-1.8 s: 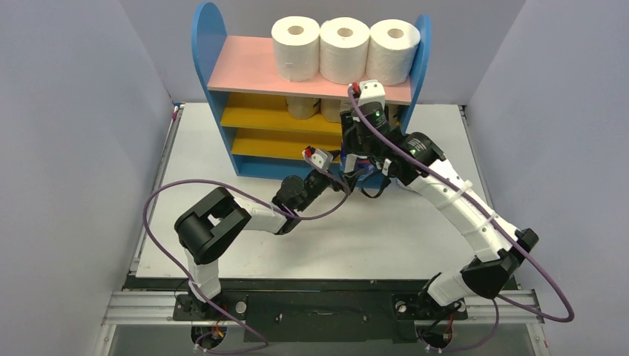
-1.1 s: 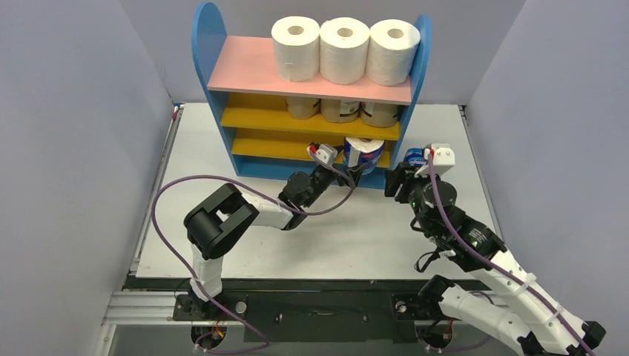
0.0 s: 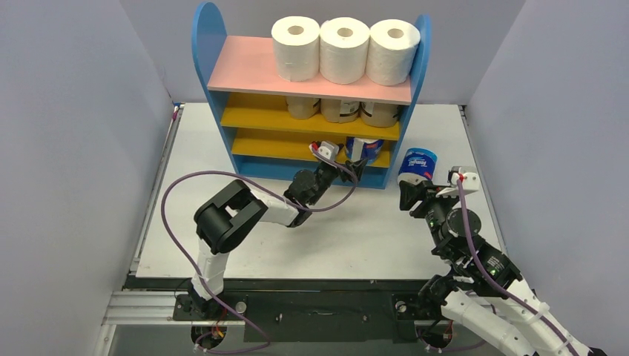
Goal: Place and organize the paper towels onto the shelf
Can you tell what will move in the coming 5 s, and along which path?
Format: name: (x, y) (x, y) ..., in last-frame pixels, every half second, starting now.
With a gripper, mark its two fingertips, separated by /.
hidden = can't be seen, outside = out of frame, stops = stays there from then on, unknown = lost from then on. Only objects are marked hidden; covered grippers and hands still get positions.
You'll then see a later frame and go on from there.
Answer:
robot's left gripper: (343, 144)/(367, 157) (342, 141)/(365, 154) (348, 138)/(371, 152) (349, 136)/(373, 149) (352, 134)/(375, 146) (352, 134)/(376, 146) (339, 142)/(363, 155) (315, 163)/(342, 173) (277, 194)/(303, 195) (271, 206)/(295, 205) (270, 208)/(294, 207)
robot's right gripper: (402, 181)/(419, 182) (402, 184)/(419, 185) (404, 186)/(421, 187) (405, 188)/(422, 189) (405, 188)/(421, 190) (405, 189)/(422, 190) (405, 188)/(422, 190) (407, 188)/(428, 198) (437, 175)/(449, 194) (431, 183)/(432, 206) (431, 174)/(423, 195)

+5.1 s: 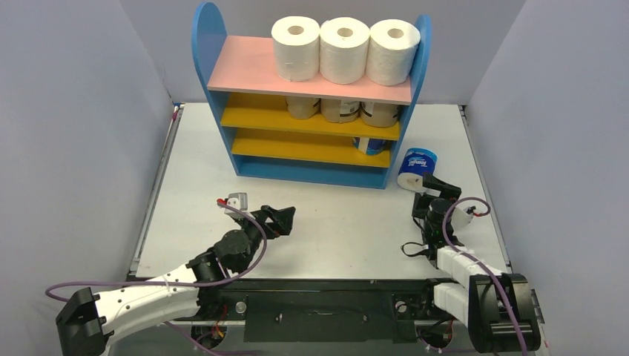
blue-wrapped paper roll: (417, 169) (417, 169) (417, 169) (417, 169) (418, 171) (429, 171) (424, 184) hidden hidden hidden (318, 247)
robot's left gripper: (269, 208)/(293, 207) (267, 209)/(290, 207) (266, 210)/(289, 208) (264, 211)/(288, 209) (264, 211)/(288, 209) (263, 212)/(287, 209) (263, 212)/(287, 210) (259, 213)/(283, 210) (251, 214)/(275, 210) (248, 216)/(272, 211) (246, 217)/(271, 211)
robot's right gripper: (426, 172)/(418, 193) (421, 163)/(415, 182) (418, 165)/(413, 182) (417, 165)/(414, 179) (418, 168)/(416, 176) (427, 170)/(427, 177) (428, 184)/(434, 191) (353, 214)/(363, 212) (318, 229)/(325, 222) (317, 242)/(324, 232) (315, 247)/(323, 235)

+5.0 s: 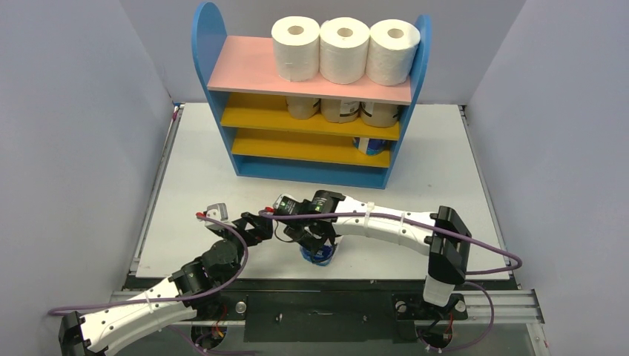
blue-wrapped paper roll: (318, 247) (319, 246) (320, 246) (320, 245) (321, 245) (323, 244) (325, 243) (327, 242) (343, 216) (344, 200) (345, 184)
robot's left gripper: (246, 217)/(271, 211) (244, 218)/(269, 212) (242, 222)/(266, 215) (241, 223)/(266, 215) (241, 223)/(266, 215) (241, 223)/(266, 215) (241, 223)/(266, 215) (242, 219)/(268, 211) (251, 211)/(274, 206) (258, 207)/(281, 206) (271, 198)/(291, 201)
robot's right gripper: (316, 247)/(323, 235) (314, 249)/(325, 233) (315, 228)/(331, 215) (301, 241)/(317, 228) (307, 245)/(322, 232) (310, 246)/(322, 236) (311, 246)/(318, 239) (318, 243)/(325, 236) (329, 218)/(337, 211) (340, 210)/(349, 203) (343, 181)/(352, 175)

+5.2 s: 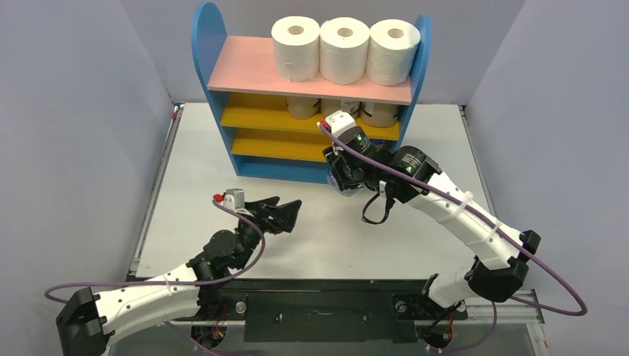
blue-wrapped paper roll: (345, 177) (337, 171) (330, 167) (327, 164) (328, 162) (331, 164) (334, 165) stops
robot's left gripper: (278, 197)/(299, 200) (282, 182)/(309, 189) (283, 162)/(309, 170) (294, 164)/(318, 174) (294, 167)/(318, 176) (294, 167)/(318, 175) (298, 167)/(322, 176) (300, 166)/(324, 176) (299, 166)/(324, 175) (302, 161)/(327, 169) (305, 159)/(330, 167)
robot's right gripper: (337, 174)/(347, 168) (326, 167)/(335, 162) (318, 163)/(327, 158) (317, 157)/(326, 153) (315, 159)/(323, 154) (315, 159)/(323, 154) (320, 160)/(329, 156) (320, 161)/(328, 156) (318, 156)/(327, 152) stops

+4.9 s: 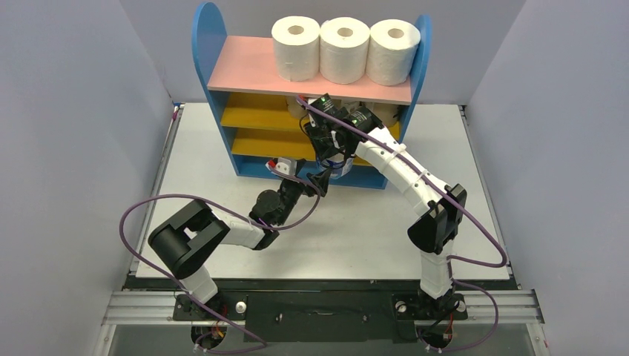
robot's right gripper: (320, 155)/(328, 151) (317, 156)/(330, 150) (316, 156)/(332, 149) (319, 160)/(337, 152) (320, 161)/(338, 153) (323, 138)/(344, 131) (330, 134)/(352, 128) (370, 164)/(388, 161) (367, 167)/(379, 167) (356, 165)/(367, 166) (347, 156)/(358, 156)

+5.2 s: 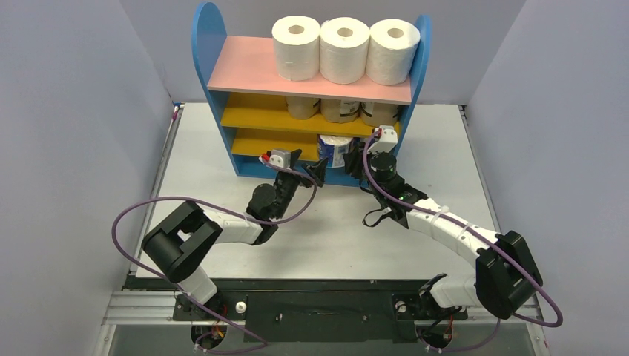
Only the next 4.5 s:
robot's left gripper: (301, 149)/(326, 156) (296, 151)/(322, 158) (301, 153)/(327, 161) (306, 150)/(333, 158) (307, 149)/(334, 155) (310, 150)/(336, 156) (310, 145)/(338, 149) (305, 151)/(333, 155) (303, 144)/(327, 150) (311, 140)/(334, 147)
robot's right gripper: (346, 155)/(356, 155) (345, 152)/(355, 153) (347, 150)/(357, 151) (361, 154)/(371, 155) (380, 178)/(391, 179) (383, 192)/(395, 192) (386, 194)/(397, 194) stops

